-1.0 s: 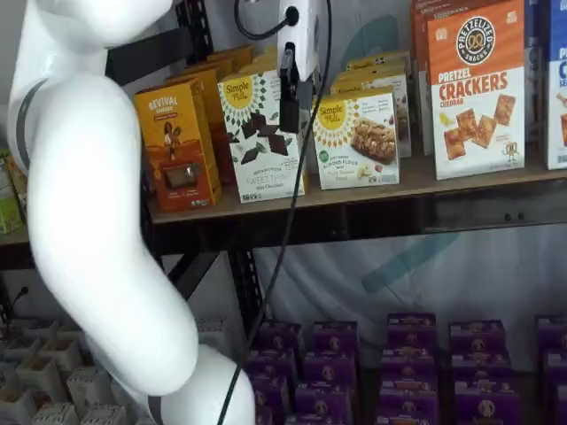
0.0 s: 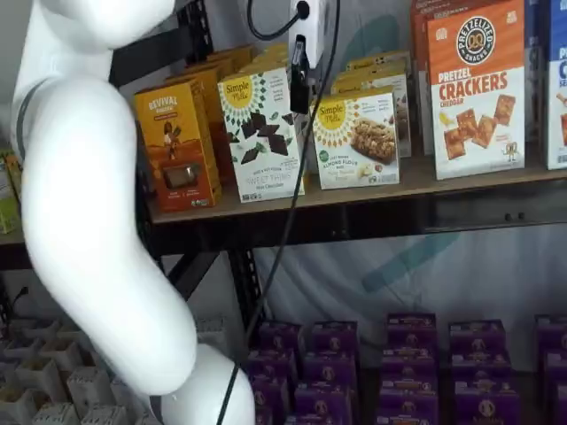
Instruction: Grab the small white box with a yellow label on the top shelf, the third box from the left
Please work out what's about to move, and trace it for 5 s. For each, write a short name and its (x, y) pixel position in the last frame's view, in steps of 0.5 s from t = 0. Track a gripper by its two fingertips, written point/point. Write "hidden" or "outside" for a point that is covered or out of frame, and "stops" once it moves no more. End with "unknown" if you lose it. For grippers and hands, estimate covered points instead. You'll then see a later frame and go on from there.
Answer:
small white and yellow almond flour bar box: (355, 139) (355, 139) (355, 139) (355, 139) (355, 139) (355, 139) (355, 139) (355, 139) (352, 140) (349, 141) (344, 143)
gripper: (298, 110)/(311, 79) (312, 114)/(323, 84) (323, 122)/(332, 95) (329, 123)/(337, 103) (329, 128)/(337, 109) (331, 129)/(338, 114) (331, 129)/(337, 115) (333, 126)/(336, 117) (333, 126)/(336, 118) (328, 127)/(331, 119) (323, 125)/(326, 119)

